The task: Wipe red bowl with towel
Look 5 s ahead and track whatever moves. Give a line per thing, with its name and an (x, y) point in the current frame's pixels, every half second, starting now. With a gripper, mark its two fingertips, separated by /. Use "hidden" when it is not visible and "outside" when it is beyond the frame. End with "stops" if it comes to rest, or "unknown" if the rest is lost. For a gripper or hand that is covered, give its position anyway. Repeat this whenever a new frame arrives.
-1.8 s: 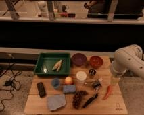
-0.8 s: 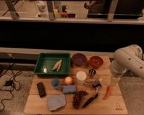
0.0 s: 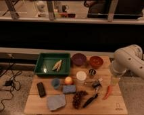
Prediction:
robot's right gripper: (113, 84)/(109, 68) (113, 84)/(109, 68) (113, 84)/(109, 68) (113, 84)/(109, 68) (113, 84)/(109, 68) (113, 84)/(109, 68) (111, 85)/(107, 69) (110, 86)/(106, 70) (101, 90)/(96, 74) (91, 96)/(84, 79) (86, 96)/(78, 80)

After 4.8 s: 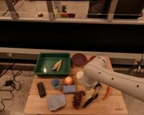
robot's right gripper: (88, 97)/(80, 80) (85, 96)/(76, 80) (82, 98)/(72, 82) (79, 102)/(69, 86) (79, 102)/(69, 86) (79, 102)/(69, 86) (79, 102)/(69, 86) (69, 111)/(58, 96) (67, 113)/(56, 98) stops

